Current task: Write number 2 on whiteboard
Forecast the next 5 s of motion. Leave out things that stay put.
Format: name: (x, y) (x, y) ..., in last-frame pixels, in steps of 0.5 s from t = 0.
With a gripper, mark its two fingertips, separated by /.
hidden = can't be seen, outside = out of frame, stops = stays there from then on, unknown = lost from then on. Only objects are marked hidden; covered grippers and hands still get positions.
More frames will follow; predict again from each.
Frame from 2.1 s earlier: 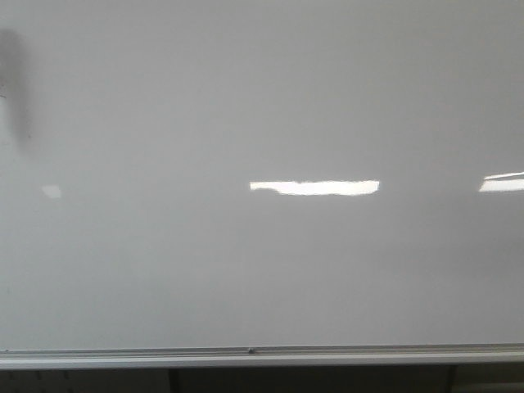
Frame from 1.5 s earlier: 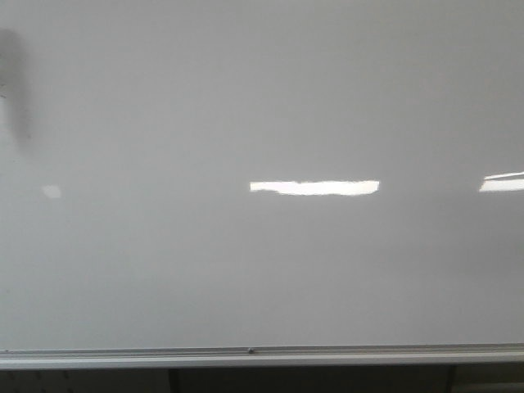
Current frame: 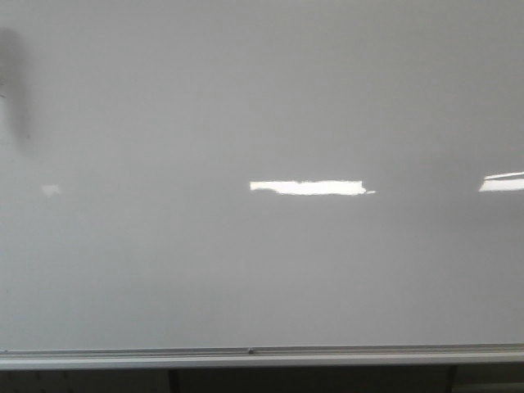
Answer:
left gripper: outside outside outside outside outside outside outside outside (9, 100)/(11, 49) (3, 86)/(10, 49) outside

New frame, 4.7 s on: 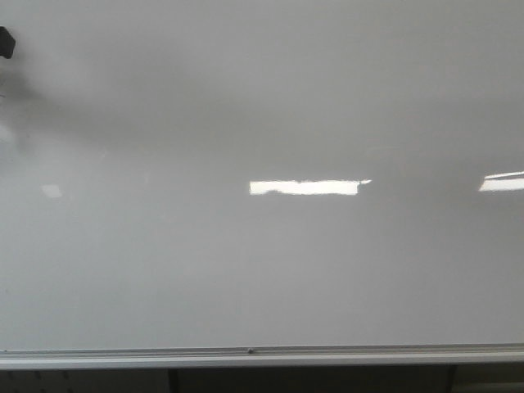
black-tipped white marker with taped magnet: hidden hidden hidden hidden (127, 16) (208, 69) (266, 89) (277, 80) (290, 88) (344, 92) (474, 47)
left gripper: (0, 78)/(10, 49) outside outside outside (108, 47)/(115, 20) (165, 122)/(179, 93) (216, 150)/(234, 118) (231, 139)/(248, 107) (229, 115)/(249, 80) (223, 88)/(248, 51) outside
right gripper: outside outside outside outside outside (397, 23)/(368, 0) (369, 57)/(336, 22) (349, 73)/(317, 34) (358, 81)/(328, 44) (409, 79)/(379, 48) outside

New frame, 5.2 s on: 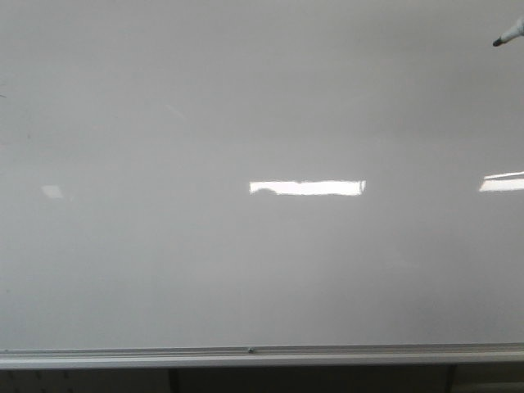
black-tipped white marker with taped magnet: (513, 32) (509, 32) (486, 4) (467, 23) (469, 42) (469, 68) (480, 78) (500, 51) (422, 82) (385, 43) (398, 50)
right gripper: outside outside (521, 9)/(514, 0) (491, 32)/(477, 10) (486, 60)/(468, 28) (487, 96)/(469, 60) (499, 109)/(480, 71) (520, 79)/(519, 31) (484, 120)/(478, 72) (482, 75)/(477, 12) (502, 79)/(492, 13)

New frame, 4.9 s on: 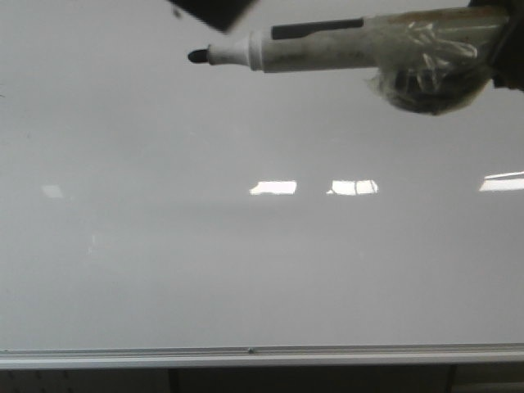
black-tipped white marker with taped magnet: (397, 48) (400, 56) (401, 62) (401, 57) (218, 92) (16, 53) hidden hidden hidden hidden hidden
left gripper: (233, 20)/(250, 0) (335, 110)/(362, 63) (344, 123)/(373, 73) (343, 115)/(368, 66) (175, 123)/(190, 94) outside outside outside (2, 95)/(2, 79) outside outside
right gripper: (501, 78)/(491, 12) (505, 81)/(494, 16) (507, 83)/(494, 18) (514, 75)/(500, 7) outside outside outside outside outside outside outside

